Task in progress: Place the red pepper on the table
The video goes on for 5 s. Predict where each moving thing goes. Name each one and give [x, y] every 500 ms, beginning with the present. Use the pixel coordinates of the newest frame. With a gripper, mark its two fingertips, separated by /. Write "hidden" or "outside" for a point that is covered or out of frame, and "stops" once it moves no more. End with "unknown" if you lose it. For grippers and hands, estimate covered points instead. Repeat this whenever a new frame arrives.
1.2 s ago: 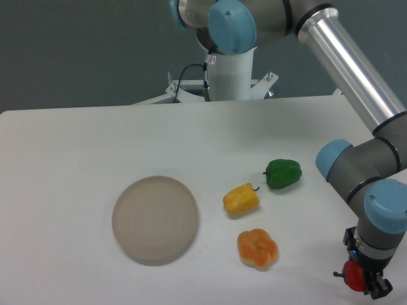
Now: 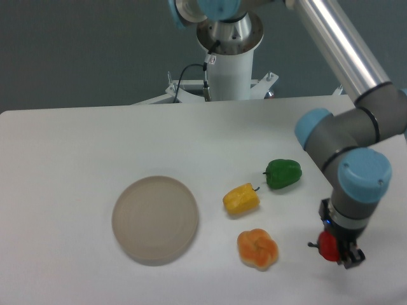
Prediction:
red pepper: [330, 246] [319, 235] [308, 224] [299, 217] [298, 222] [297, 227] stops
robot gripper: [327, 235]/[342, 261] [316, 224]/[331, 249] [304, 213]/[320, 238] [295, 206]/[311, 230] [293, 211]/[310, 234] [291, 215]/[310, 238] [290, 215]/[308, 238] [289, 215]/[308, 238] [290, 214]/[313, 239] [288, 209]/[314, 238] [283, 204]/[310, 235]

